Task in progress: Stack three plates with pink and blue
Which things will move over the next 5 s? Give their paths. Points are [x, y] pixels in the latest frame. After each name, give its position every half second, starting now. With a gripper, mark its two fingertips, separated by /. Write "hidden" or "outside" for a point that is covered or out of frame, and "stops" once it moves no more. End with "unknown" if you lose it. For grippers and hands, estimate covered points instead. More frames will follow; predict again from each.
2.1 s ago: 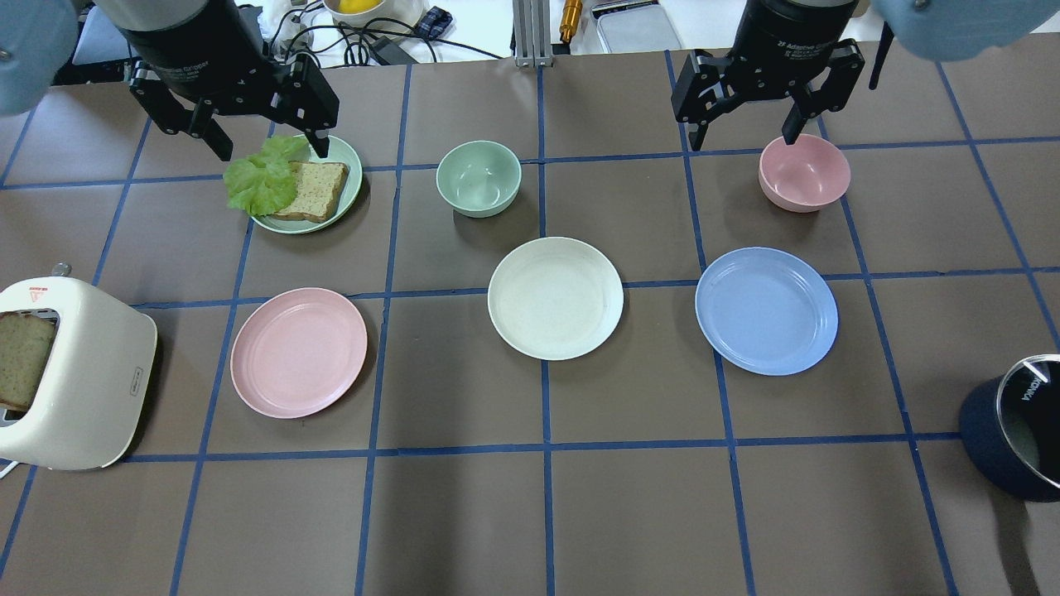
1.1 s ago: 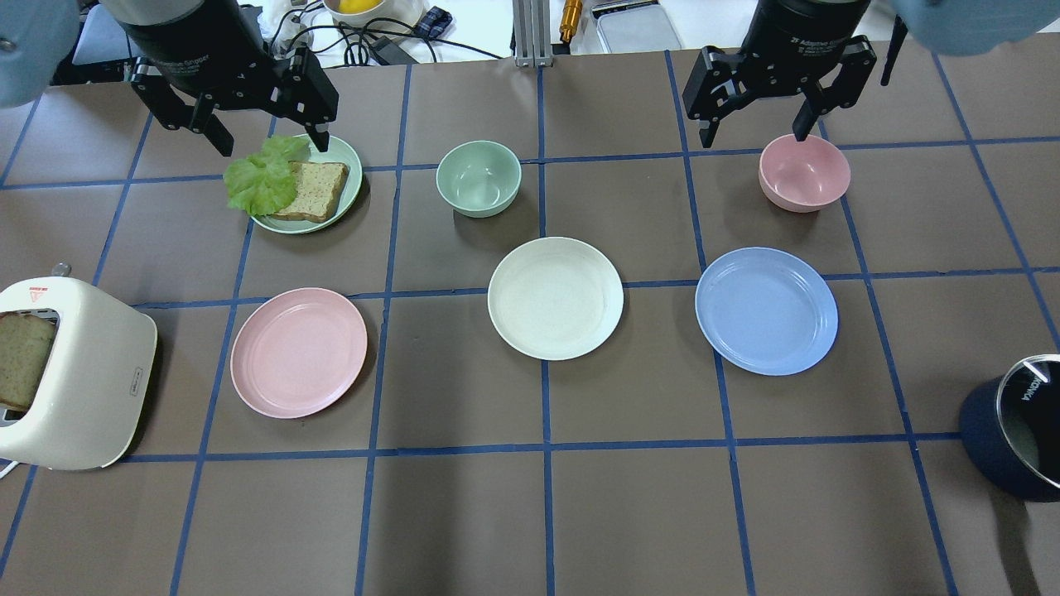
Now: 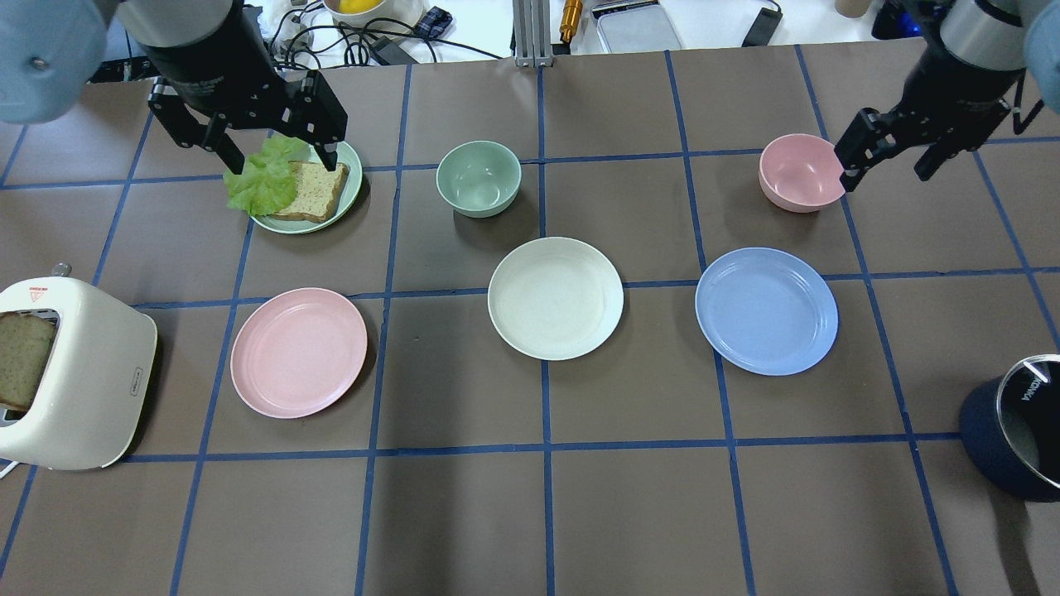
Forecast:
pink plate: [298, 351] [298, 351] [298, 351] [298, 351] [298, 351] [310, 339] [358, 308] [444, 289] [524, 283] [546, 293] [550, 297]
blue plate: [767, 310] [767, 310] [767, 310] [767, 310] [767, 310] [767, 310] [768, 309] [772, 307] [771, 296] [774, 283] [780, 269]
robot's left gripper: [250, 179]/[334, 176] [291, 247]/[363, 244] [326, 322]/[388, 323] [345, 343]/[392, 344] [361, 350]/[383, 351] [368, 345]/[372, 345] [419, 300]/[421, 300] [513, 266]/[516, 266] [591, 255]/[594, 255] [611, 268]/[614, 267] [605, 272]/[613, 271]
robot's right gripper: [856, 194]/[924, 184] [851, 239]/[912, 230] [832, 268]/[883, 259] [826, 283]/[872, 278] [821, 294]/[863, 291] [817, 302]/[853, 300] [818, 305]/[847, 304] [829, 304]/[835, 304] [834, 290]/[837, 290] [838, 277]/[841, 277] [848, 258]/[851, 258]

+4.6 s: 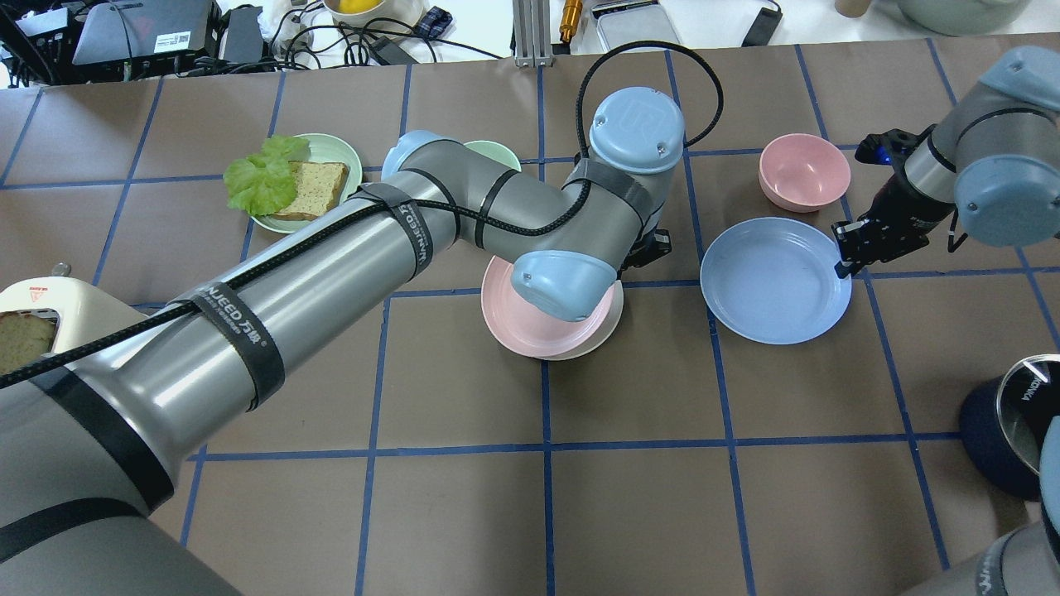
blue plate: [775, 280] [782, 265] [789, 250] [747, 245] [693, 243] [642, 243] [608, 253] [584, 265] [572, 280] [564, 287] [557, 291]
robot's left gripper: [610, 271]/[613, 271] [600, 269]/[619, 266] [552, 220]/[617, 209] [434, 181]/[505, 170] [323, 178]/[404, 169] [289, 184]/[376, 177] [286, 189]/[372, 181] stops
robot's right gripper: [840, 273]/[843, 273] [852, 252]/[855, 252] [857, 238]/[860, 239] [840, 232]/[843, 232] [776, 231]/[779, 231] [712, 243]/[715, 244] [676, 253]/[679, 254] [649, 267]/[652, 268] [640, 289]/[643, 290] [629, 294]/[632, 294] [623, 298]/[626, 299]

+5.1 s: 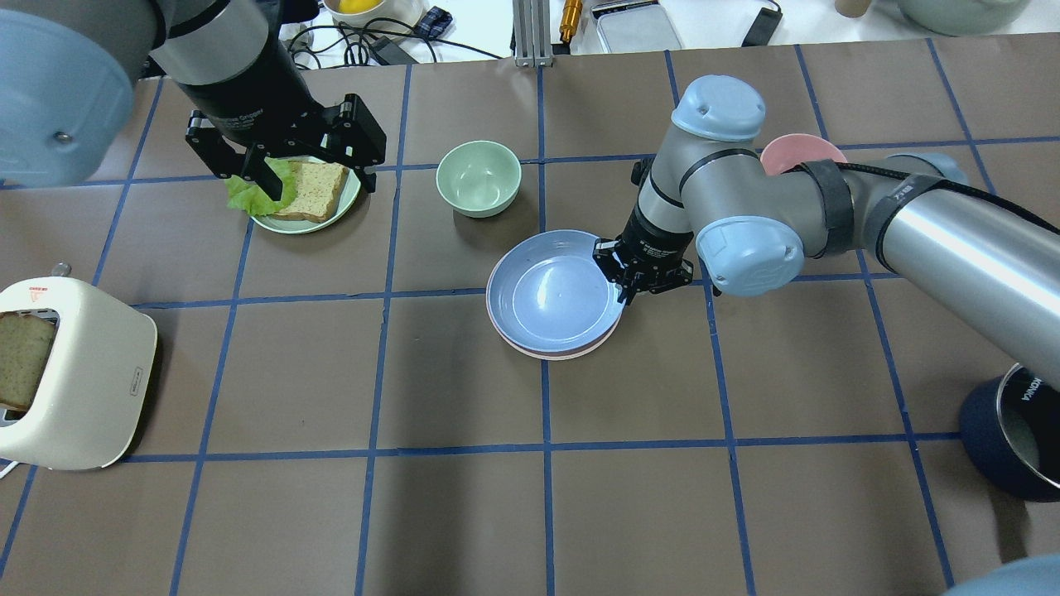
robot's right gripper: [623, 298]/[626, 299] [619, 299]/[622, 300] [619, 301]/[622, 302] [617, 303]/[623, 305] [607, 278]/[648, 290] [624, 220]/[688, 234] [690, 173]/[764, 177] [736, 166]/[822, 165] [746, 180]/[836, 179] [742, 195]/[834, 195] [744, 204]/[838, 202]

